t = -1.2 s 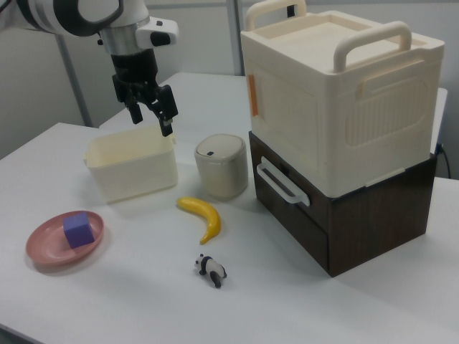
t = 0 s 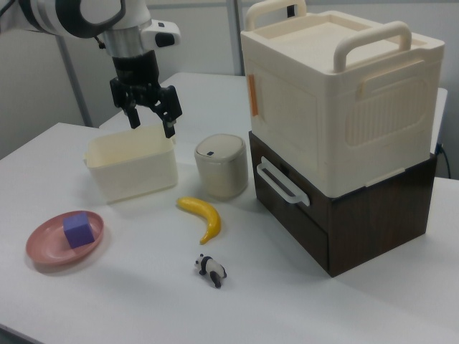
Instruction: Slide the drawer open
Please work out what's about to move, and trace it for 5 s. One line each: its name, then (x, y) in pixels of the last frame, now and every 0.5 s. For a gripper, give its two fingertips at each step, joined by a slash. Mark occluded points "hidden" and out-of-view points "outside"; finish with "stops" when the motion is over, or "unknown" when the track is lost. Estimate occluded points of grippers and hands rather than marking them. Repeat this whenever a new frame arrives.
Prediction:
gripper: (170, 135)/(139, 127) (167, 149)/(127, 146) (181, 149)/(136, 155) (191, 157)/(146, 169) (224, 170)/(186, 187) (244, 164)/(212, 186) (245, 160)/(211, 181) (256, 164)/(226, 187) (272, 171)/(244, 196) (282, 183)/(255, 209) (279, 185)/(253, 209)

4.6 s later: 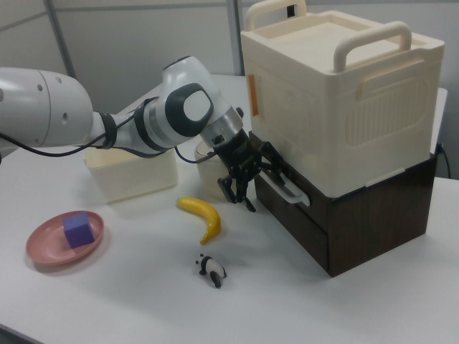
dark wooden drawer with white handle: (298, 181) (296, 182) (294, 183) (290, 185) (283, 189) (277, 193) (272, 195) stops
gripper: (282, 185)/(255, 210) (277, 184)/(251, 209) (271, 183)/(245, 208) (258, 186)/(230, 208) (245, 187)/(216, 208) (232, 187)/(202, 207) (224, 189)/(192, 207) (215, 168)/(180, 183) (198, 151)/(163, 154) (186, 140)/(160, 132) (185, 129)/(160, 116)

